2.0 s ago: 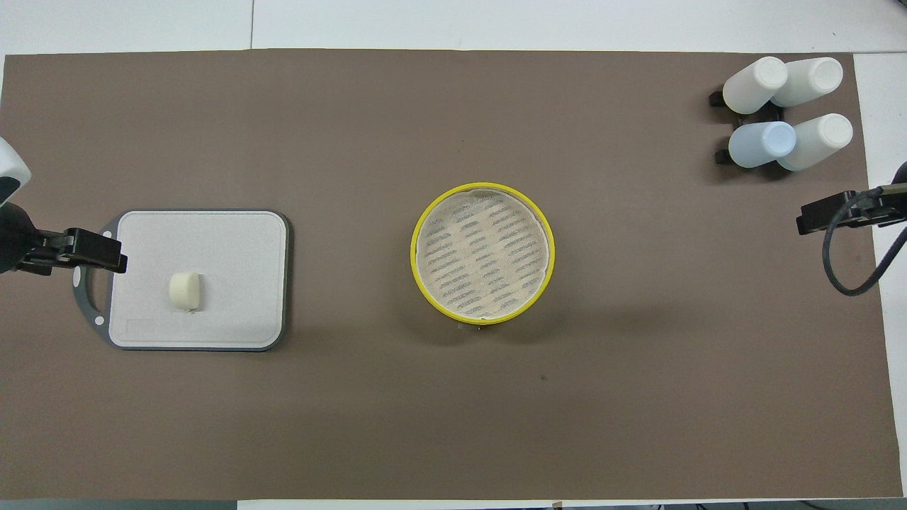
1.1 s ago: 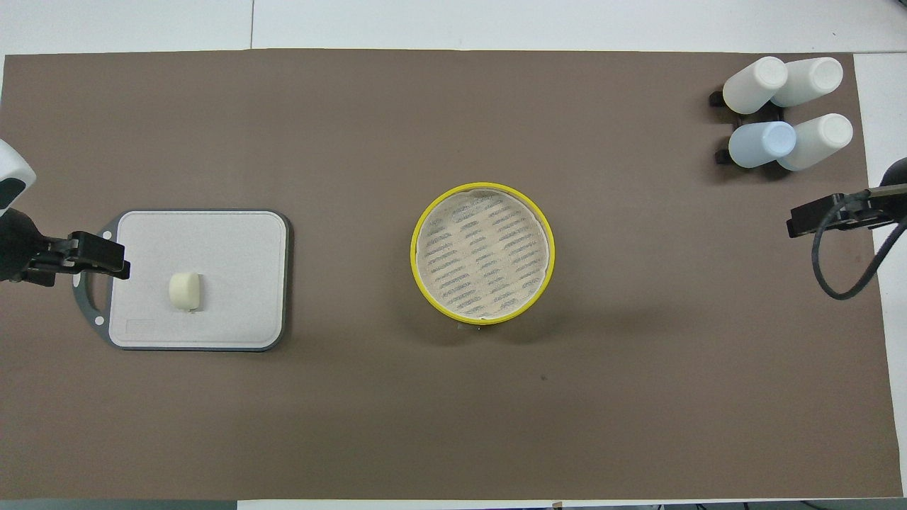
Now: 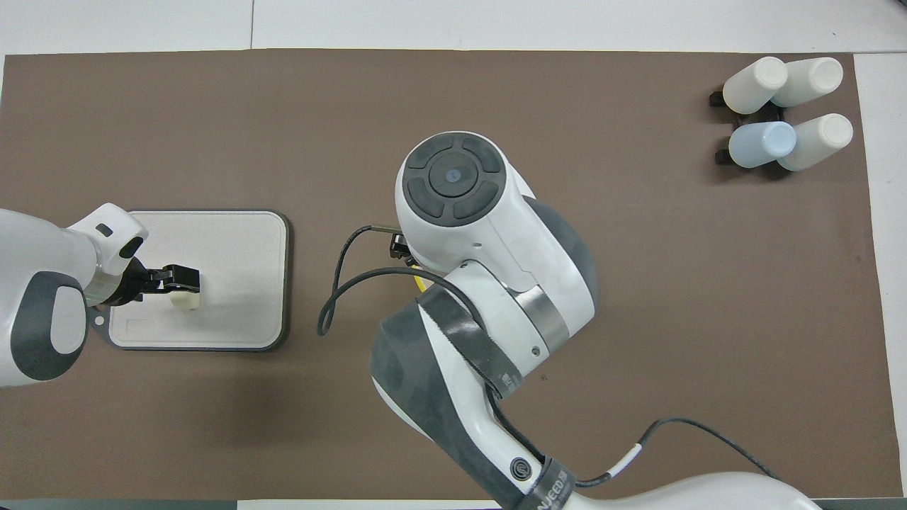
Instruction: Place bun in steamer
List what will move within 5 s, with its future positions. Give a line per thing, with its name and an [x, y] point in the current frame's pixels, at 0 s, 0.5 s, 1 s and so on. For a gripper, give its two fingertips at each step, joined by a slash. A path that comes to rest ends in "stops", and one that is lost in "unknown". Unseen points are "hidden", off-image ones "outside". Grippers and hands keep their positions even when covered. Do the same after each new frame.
small white bun: [184, 290] [184, 290] [184, 290] [184, 290] [186, 285] [181, 273] [186, 264] [263, 255] [389, 250] [462, 248] hidden
yellow-rimmed steamer lid: [482, 254] [482, 254] [482, 254] [482, 254] [482, 254] [484, 254] [486, 254] hidden hidden [750, 176] [757, 172]
robot's left gripper: [197, 286]/[145, 295] [202, 281]/[152, 290] [208, 286]/[163, 294] [199, 290]/[182, 293] [203, 277]/[186, 280] [190, 267]/[171, 272] [194, 259]/[174, 265] [287, 236]/[268, 244] [425, 229]/[407, 237] [480, 244]/[463, 251] [490, 253]/[474, 260]
robot's right gripper: [487, 270]/[426, 257] [460, 264]/[403, 256] [456, 251]/[402, 242] [454, 255]/[401, 246] [444, 258]/[396, 249] [429, 255]/[409, 251] [431, 249]/[426, 248] [571, 172]/[565, 173] [692, 168]/[686, 169] [693, 181]/[687, 182] [704, 183]/[698, 184]

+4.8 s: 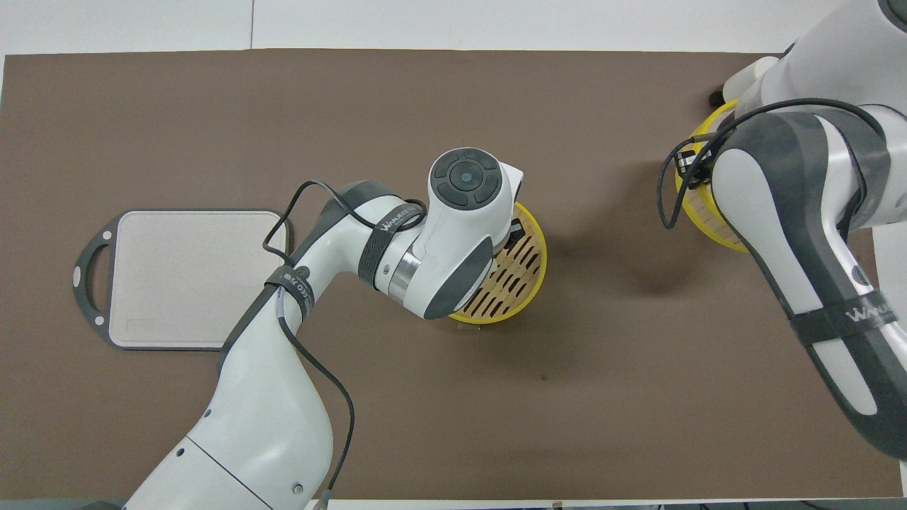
yellow-rimmed steamer lid: [753, 176] [763, 166] [753, 176] [711, 192] [600, 221] [489, 251] [481, 247] stops
robot's left gripper: [492, 252]/[475, 259] [497, 260]/[475, 269] [504, 253]/[458, 275] [437, 222]/[385, 255] [255, 198]/[195, 229] [88, 244]/[18, 263] [97, 250]/[26, 264] [95, 260]/[22, 273] [97, 264]/[24, 273] [104, 263]/[31, 270] [111, 263]/[39, 268]
robot's right gripper: [698, 181]/[692, 182] [711, 177]/[705, 178] [709, 181]/[703, 182] [654, 185]/[648, 186] [484, 222]/[478, 220] [412, 235]/[407, 233] [417, 224]/[412, 222] [421, 231]/[416, 229] [420, 234]/[415, 233] [429, 243]/[403, 235] [559, 186]/[495, 187]

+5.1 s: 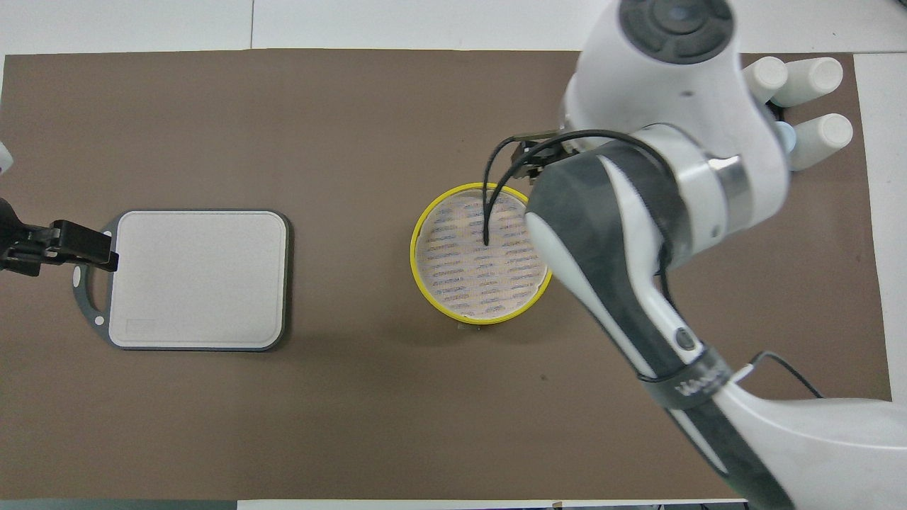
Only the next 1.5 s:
robot's left gripper: [114, 263]/[42, 268] [126, 259]/[53, 263] [126, 258]/[53, 261] [124, 244]/[51, 248]
robot's right gripper: [604, 172]/[538, 177] [791, 180]/[718, 186] [838, 225]/[765, 227] [869, 221]/[794, 221]

